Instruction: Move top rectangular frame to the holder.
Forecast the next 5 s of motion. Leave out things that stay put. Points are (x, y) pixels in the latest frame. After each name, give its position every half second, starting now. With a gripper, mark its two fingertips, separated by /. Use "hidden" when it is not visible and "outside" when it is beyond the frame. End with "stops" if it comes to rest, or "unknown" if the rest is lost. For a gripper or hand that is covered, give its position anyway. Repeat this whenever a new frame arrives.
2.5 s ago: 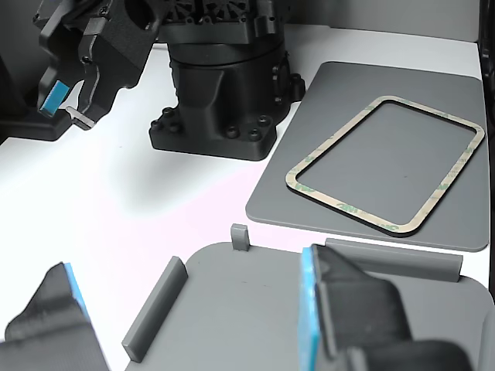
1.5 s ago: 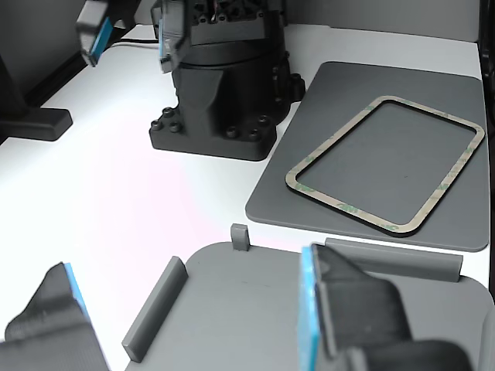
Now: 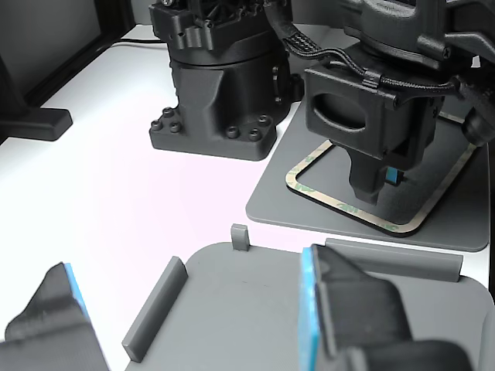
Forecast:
rectangular frame with adhesive backing: (391, 159) (391, 159) (391, 159) (391, 159) (391, 159) (392, 158) (393, 154) (394, 151) (396, 155) (389, 178) (350, 259)
left gripper: (368, 203)/(394, 185) (366, 210)/(390, 192) (363, 216)/(386, 200) (360, 223)/(383, 208) (358, 225)/(378, 211) (357, 225)/(373, 212) (358, 220)/(371, 210) (346, 211)/(358, 205) (283, 189)/(302, 188) (216, 188)/(241, 192) (150, 256)/(172, 264)

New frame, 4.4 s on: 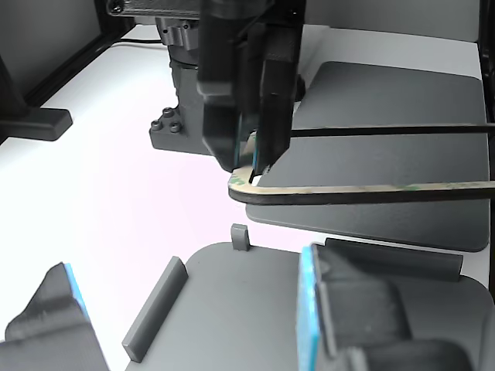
rectangular frame with adhesive backing: (398, 158) (353, 254) (340, 276) (327, 298) (315, 320) (312, 318) (315, 321) (317, 323) (318, 324) (319, 326) (320, 330)
left gripper: (232, 172)/(258, 175) (152, 253)/(173, 260) (143, 271)/(165, 279) (134, 289)/(157, 298) (125, 307)/(148, 317) (125, 306)/(148, 316) (131, 311)/(152, 320) (134, 314)/(154, 324) (135, 318)/(155, 327) (136, 322)/(156, 331) (120, 312)/(155, 329)

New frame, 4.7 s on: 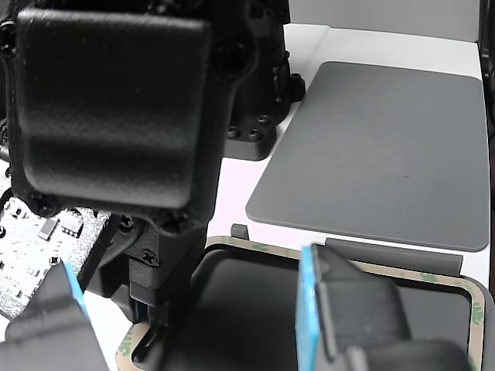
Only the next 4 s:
left gripper: (137, 323)/(156, 332) (109, 305)/(154, 327) (81, 286)/(152, 321) outside outside (37, 111)/(73, 126) (38, 111)/(75, 126) (40, 112)/(78, 126) (42, 113)/(81, 127)

